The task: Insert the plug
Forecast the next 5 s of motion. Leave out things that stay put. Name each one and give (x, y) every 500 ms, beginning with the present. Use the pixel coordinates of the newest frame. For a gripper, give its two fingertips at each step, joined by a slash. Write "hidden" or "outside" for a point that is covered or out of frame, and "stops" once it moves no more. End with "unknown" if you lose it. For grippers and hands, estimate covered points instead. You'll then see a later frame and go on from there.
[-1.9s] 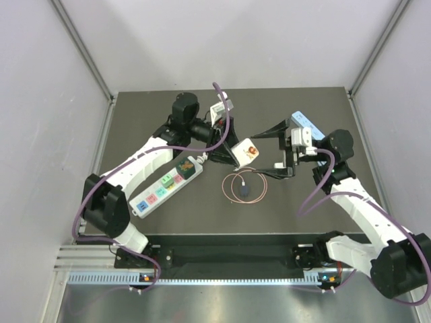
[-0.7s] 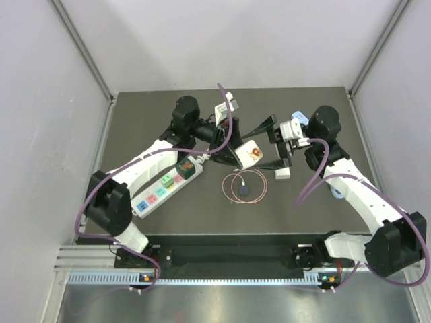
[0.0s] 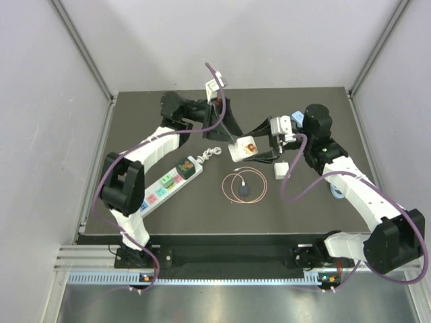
white cube adapter with picture: (243, 149) (253, 142) (255, 139) (248, 148) (243, 154) (242, 155) (243, 159) (247, 155) (247, 154) (246, 153) (247, 150)
robot's left gripper: (243, 134)/(235, 141) (223, 102)/(225, 102) (199, 112)/(218, 111) (225, 141)/(241, 146) (234, 147)/(252, 154) (233, 148)/(249, 154) (238, 154)/(246, 156) (227, 151)/(240, 153) (236, 160)/(247, 159) (237, 161)/(245, 158) (240, 157)/(246, 150)
robot's right gripper: (243, 156)/(241, 139) (249, 152)/(253, 136) (253, 141)/(263, 129) (244, 155)/(254, 143) (239, 161)/(249, 149) (238, 160)/(248, 150) (239, 166)/(250, 157) (243, 161)/(253, 150) (242, 160)/(251, 148) (240, 161)/(250, 149) (241, 155)/(251, 144)

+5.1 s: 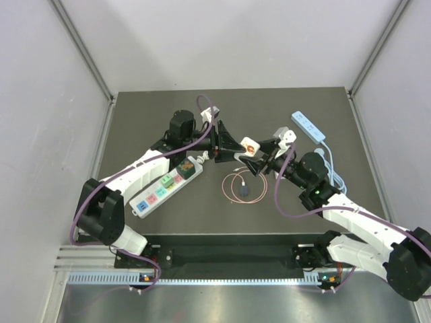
white cube adapter with picture: (247, 149) (249, 146) (251, 145) (252, 147) (252, 152) (252, 157) (251, 159) (251, 160) (252, 163) (253, 165) (249, 169)
robot's left gripper: (241, 157)/(246, 150) (243, 155)/(247, 147) (245, 154)/(248, 147) (245, 156)/(249, 150) (242, 157)/(249, 152) (231, 141)/(247, 143) (236, 155)/(253, 160) (240, 156)/(257, 162) (239, 159)/(257, 165) (246, 164)/(259, 167) (246, 165)/(258, 167)
robot's right gripper: (240, 155)/(251, 143) (239, 153)/(251, 139) (244, 153)/(252, 141) (245, 156)/(253, 143) (247, 160)/(255, 148) (245, 165)/(253, 154) (245, 166)/(253, 156) (245, 168)/(253, 159) (246, 171)/(255, 163) (247, 173)/(256, 165) (248, 175)/(258, 167)

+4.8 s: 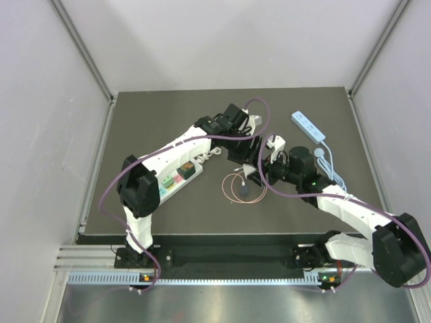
white cube adapter with picture: (253, 166) (239, 170) (207, 155) hidden hidden hidden hidden hidden hidden hidden hidden
robot's left gripper: (247, 166)/(260, 169) (236, 168)/(249, 168) (192, 152)/(207, 148) (140, 173)/(154, 164) (135, 197)/(148, 187) (140, 196)/(152, 186) (139, 195)/(152, 185) (139, 196)/(152, 186) (140, 196)/(153, 186) (142, 200)/(155, 190) (142, 201)/(155, 191)
robot's right gripper: (248, 175)/(257, 167) (246, 167)/(261, 153) (252, 163)/(269, 149) (251, 165)/(269, 157) (251, 165)/(268, 156) (250, 166)/(267, 157) stops

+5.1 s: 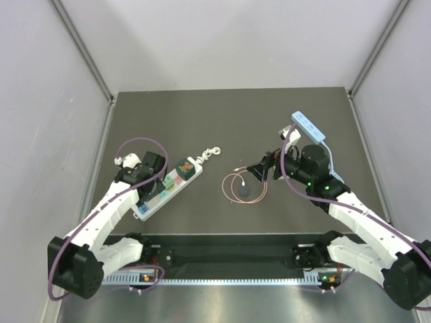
white power strip with coloured sockets: (167, 189) (167, 189) (167, 189) (168, 189) (171, 188) (175, 187) (178, 190) stops
robot's left gripper: (142, 201)/(155, 191) (141, 200)/(154, 190) (143, 201)/(156, 191) (143, 200)/(155, 190) (148, 200)/(162, 191) (154, 204)/(167, 195) (161, 211)/(181, 196) (182, 170)/(206, 165) (212, 154)/(233, 158) (214, 161)/(227, 156) (217, 159)/(229, 154)
robot's right gripper: (248, 166)/(265, 157) (248, 166)/(265, 157) (248, 166)/(265, 157) (248, 167)/(265, 158) (249, 168)/(266, 158) (249, 168)/(265, 158) (250, 169)/(266, 160) (269, 154)/(292, 157) (279, 164)/(300, 166) (275, 170)/(293, 168) (274, 169)/(285, 167)

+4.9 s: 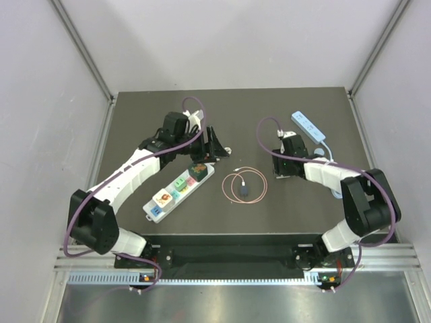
plain white charger plug: (283, 170) (258, 165) (241, 164) (239, 165) (240, 167) (249, 157) (251, 149) (253, 142) (255, 138) (291, 131) (310, 125)
robot's left gripper: (217, 160)/(229, 155) (224, 156)/(234, 152) (233, 156)/(241, 152) (237, 160)/(242, 157) (241, 162)/(245, 160) (248, 150)/(249, 147) (250, 138)/(250, 135) (250, 136)/(249, 134) (252, 141)/(252, 134) (225, 129)/(239, 123) (192, 144)/(213, 143)
robot's right gripper: (276, 171)/(287, 169) (247, 165)/(256, 157) (238, 171)/(247, 162) (236, 172)/(245, 162) (232, 174)/(247, 159) (254, 150)/(270, 146) (253, 149)/(259, 149) (253, 143)/(254, 142) (255, 139)/(256, 140) (293, 127)/(299, 130) (312, 124)/(318, 128)

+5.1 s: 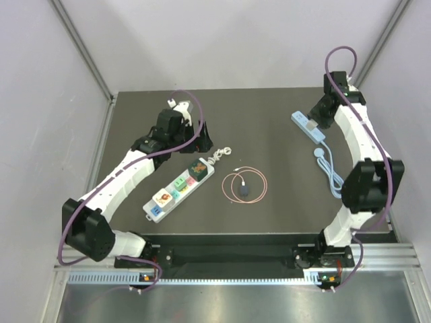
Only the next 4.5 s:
robot's left gripper: (191, 145)/(212, 144) (185, 145)/(207, 144) (183, 145)/(205, 143) (181, 145)/(204, 143) (181, 145)/(203, 143) (178, 145)/(201, 143) stops
robot's right gripper: (311, 120)/(317, 125) (310, 121)/(315, 125) (311, 121)/(315, 126) (311, 122)/(315, 127) (310, 123)/(314, 128) (309, 123)/(313, 128) (307, 125)/(312, 129) stops

